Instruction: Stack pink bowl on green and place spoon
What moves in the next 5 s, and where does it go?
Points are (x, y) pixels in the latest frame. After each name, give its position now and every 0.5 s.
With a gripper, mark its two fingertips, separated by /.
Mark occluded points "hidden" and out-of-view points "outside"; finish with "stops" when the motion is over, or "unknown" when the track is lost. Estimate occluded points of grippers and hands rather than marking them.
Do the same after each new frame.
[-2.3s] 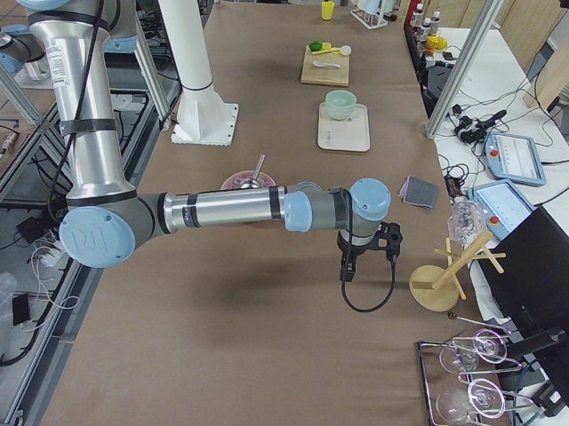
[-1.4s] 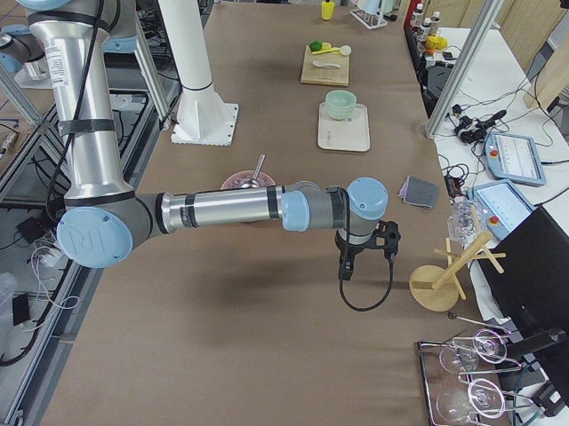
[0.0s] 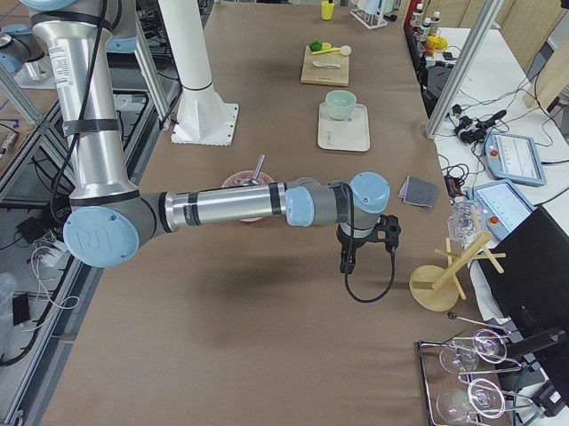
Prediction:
left gripper: (345, 274)/(348, 269) (345, 274)/(348, 268) (345, 273)/(348, 268) (345, 272)/(348, 267) (346, 271)/(348, 266) (343, 265)/(346, 260) (338, 252)/(340, 247) (332, 240)/(335, 235) (321, 231)/(323, 225) (313, 226)/(316, 220) (314, 223)/(316, 219)

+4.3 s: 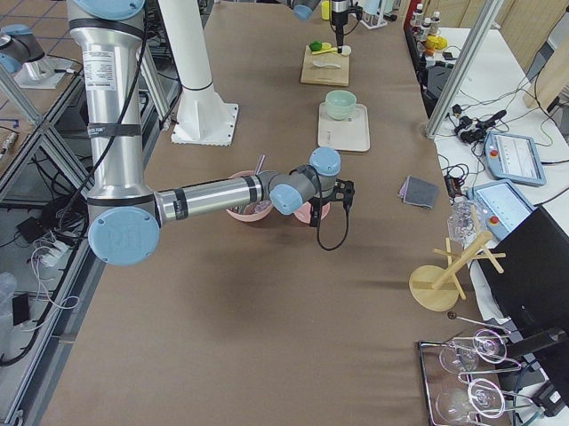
small pink bowl: (310, 208) (313, 204) (316, 201) (320, 195) (332, 180) (343, 164) (347, 156) (350, 150) (352, 140) (356, 123) (357, 108)
white spoon: (326, 65) (326, 65) (326, 65) (326, 65) (326, 65) (326, 65) (326, 65) (326, 65) (327, 62) (330, 54) (332, 48)
left gripper: (313, 227)/(316, 221) (314, 225)/(316, 219) (314, 222)/(316, 218) (316, 218)/(317, 214) (327, 202)/(328, 199) (338, 187)/(339, 184) (340, 180)/(341, 177) (342, 174)/(343, 171) (344, 163)/(345, 160) (349, 144)/(350, 142) (351, 127)/(352, 124)
right gripper: (340, 53)/(340, 50) (340, 57)/(340, 53) (340, 61)/(340, 57) (339, 64)/(339, 61) (337, 67)/(337, 63) (335, 69)/(335, 65) (334, 69)/(334, 65) (333, 68)/(333, 65) (334, 64)/(334, 62) (337, 55)/(337, 53) (339, 49)/(339, 46)

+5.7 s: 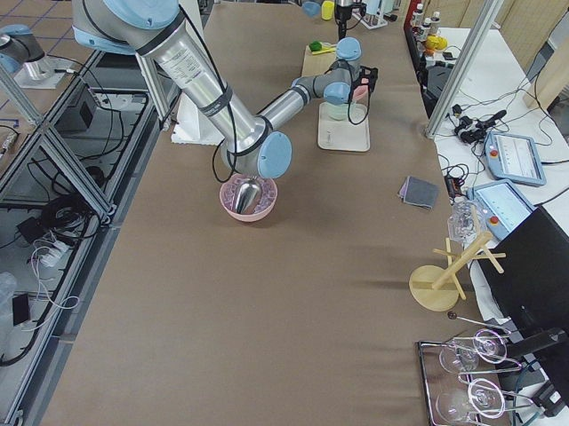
small pink bowl: (353, 91) (349, 92) (345, 93) (343, 94) stops
white spoon: (335, 43) (338, 44) (341, 44) (342, 45) (342, 46) (343, 46) (346, 54) (350, 69) (351, 78) (349, 85) (350, 90)
left gripper: (348, 106)/(349, 104) (342, 106)/(343, 104) (337, 106)/(338, 104) (334, 106)/(336, 104) (332, 107)/(334, 104) (332, 109)/(335, 106) (342, 124)/(346, 121) (352, 144)/(355, 139) (357, 154)/(359, 149) (359, 160)/(361, 156) (361, 180)/(363, 176)
right gripper: (342, 44)/(342, 42) (345, 45)/(345, 42) (348, 45)/(348, 42) (349, 46)/(349, 43) (349, 47)/(349, 44) (349, 48)/(349, 45) (354, 56)/(354, 53) (359, 70)/(359, 67) (359, 79)/(359, 76) (357, 80)/(357, 78) (357, 66)/(358, 63)

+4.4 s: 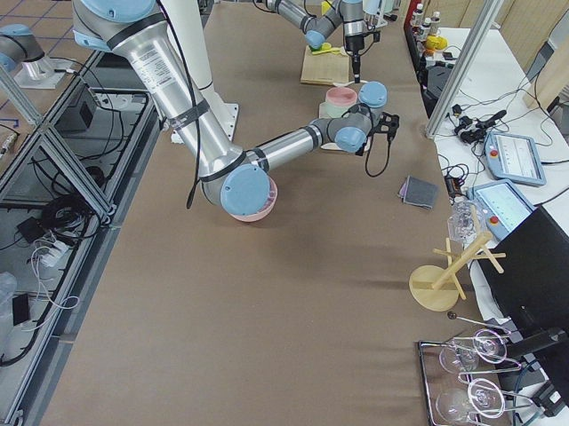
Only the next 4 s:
white spoon: (349, 83) (350, 89) (352, 95) stops
left gripper: (358, 156)/(361, 152) (360, 176)/(363, 172) (362, 196)/(365, 192) (356, 238)/(359, 233) (345, 274)/(348, 269) (334, 309)/(336, 304) (328, 305)/(331, 300) (323, 297)/(325, 291) (318, 288)/(320, 282)
right gripper: (357, 83)/(357, 81) (357, 69)/(358, 66) (357, 54)/(358, 51) (361, 37)/(362, 34) outside outside outside outside outside

